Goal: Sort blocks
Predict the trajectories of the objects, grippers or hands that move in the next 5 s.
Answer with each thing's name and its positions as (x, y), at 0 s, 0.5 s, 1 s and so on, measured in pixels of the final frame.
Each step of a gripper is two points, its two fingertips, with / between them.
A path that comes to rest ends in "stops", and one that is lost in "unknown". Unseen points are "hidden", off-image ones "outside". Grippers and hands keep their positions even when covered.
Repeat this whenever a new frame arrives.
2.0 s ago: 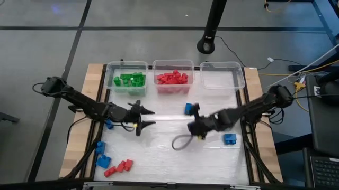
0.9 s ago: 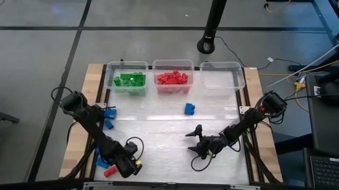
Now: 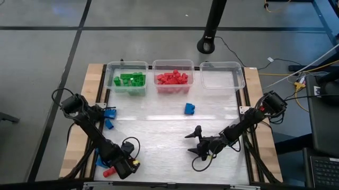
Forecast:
robot's left gripper: (126, 160)/(132, 164) (128, 160)/(134, 164) (126, 161)/(132, 165) (128, 161)/(131, 163) (138, 150)/(141, 153) (158, 131)/(159, 135) (174, 97)/(175, 101) (172, 67)/(175, 70) (170, 68)/(174, 76) (155, 108)/(157, 118) (132, 140)/(136, 148)
robot's right gripper: (187, 150)/(185, 138) (187, 150)/(185, 138) (187, 150)/(185, 138) (187, 150)/(185, 138) (187, 150)/(185, 138) (187, 150)/(185, 138) (188, 149)/(185, 138) (187, 147)/(185, 135) (187, 146)/(185, 135) (185, 140)/(183, 130) (183, 138)/(182, 127)

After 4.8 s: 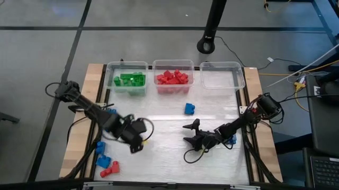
red block: (115, 167) hidden hidden hidden hidden hidden hidden (158, 109) (161, 77) hidden (160, 77)
robot's left gripper: (141, 129)/(143, 139) (119, 153)/(125, 160) (114, 166)/(122, 170) (111, 166)/(119, 170) (113, 168)/(121, 171) (116, 166)/(119, 168) (133, 146)/(135, 149) (159, 109)/(161, 113) (163, 72)/(165, 75) (160, 63)/(165, 68) (162, 92)/(164, 100)
robot's right gripper: (183, 138)/(183, 127) (182, 140)/(182, 129) (182, 141)/(181, 130) (182, 141)/(181, 130) (182, 141)/(181, 130) (182, 141)/(182, 130) (183, 144)/(181, 132) (183, 146)/(181, 134) (184, 145)/(181, 133) stops

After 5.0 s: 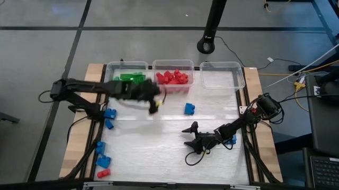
red block: (103, 173) (103, 173) hidden (104, 173) (104, 173) (105, 173) (127, 157) (154, 138) (167, 96) (166, 80) (164, 81)
robot's left gripper: (162, 92)/(164, 100) (140, 145)/(142, 154) (116, 171)/(119, 178) (103, 172)/(108, 179) (103, 170)/(107, 177) (105, 169)/(108, 175) (117, 170)/(119, 175) (155, 138)/(156, 143) (175, 93)/(176, 98) (165, 62)/(169, 68) (163, 80)/(167, 88)
robot's right gripper: (184, 142)/(182, 132) (184, 145)/(182, 134) (184, 150)/(181, 138) (184, 152)/(181, 140) (184, 152)/(181, 140) (184, 152)/(181, 140) (184, 151)/(181, 139) (184, 151)/(181, 139) (185, 151)/(182, 139) (183, 138)/(181, 128) (184, 131)/(184, 120)

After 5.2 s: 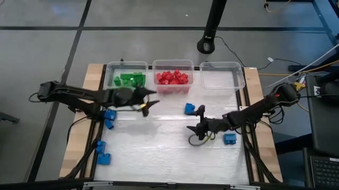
blue block: (189, 109) (189, 109) (189, 109) (189, 109) (189, 109) (190, 109) (191, 107) (198, 101) (216, 79) (220, 77) (223, 79)
robot's left gripper: (157, 92)/(159, 100) (150, 107)/(151, 115) stops
robot's right gripper: (186, 126)/(186, 114) (185, 125)/(184, 113) (184, 115)/(185, 102) (186, 113)/(188, 99) (186, 114)/(188, 102) (186, 113)/(189, 101) (186, 113)/(188, 103) (191, 109)/(192, 100) (213, 80)/(220, 70) (217, 78)/(224, 68) (218, 80)/(226, 68)

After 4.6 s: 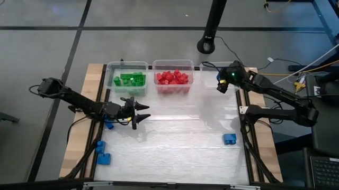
blue block: (221, 77) (223, 80) (225, 82) (226, 83) (226, 83) (226, 83) (226, 83) (226, 83) hidden hidden hidden
blue block: (230, 139) (230, 139) (230, 139) (230, 139) (230, 139) (230, 139) hidden hidden hidden (219, 78) hidden
robot's right gripper: (218, 78)/(224, 68) (218, 81)/(224, 70) (213, 109)/(212, 97) (219, 136)/(217, 124) (224, 143)/(222, 131) (230, 144)/(228, 134) (230, 144)/(228, 134) (228, 142)/(227, 133) (217, 124)/(215, 115) (218, 83)/(220, 73) (217, 79)/(217, 68)

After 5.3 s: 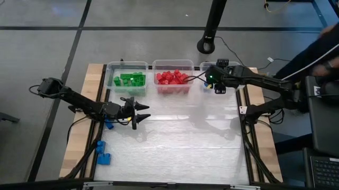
blue block: (110, 115) (110, 115) (110, 115) (110, 115) (111, 115) (113, 115) hidden hidden (134, 122) stops
robot's left gripper: (150, 108)/(151, 115) (150, 105)/(151, 112) (152, 104)/(154, 112) (126, 107)/(131, 114) (114, 112)/(115, 114) (111, 116)/(111, 116) (128, 120)/(128, 120) (141, 120)/(142, 122) (141, 118)/(141, 126) (138, 114)/(138, 122) (137, 115)/(137, 123)
robot's right gripper: (217, 81)/(218, 67) (204, 104)/(203, 91) (193, 132)/(190, 119) (192, 133)/(191, 121) (191, 134)/(190, 122) stops

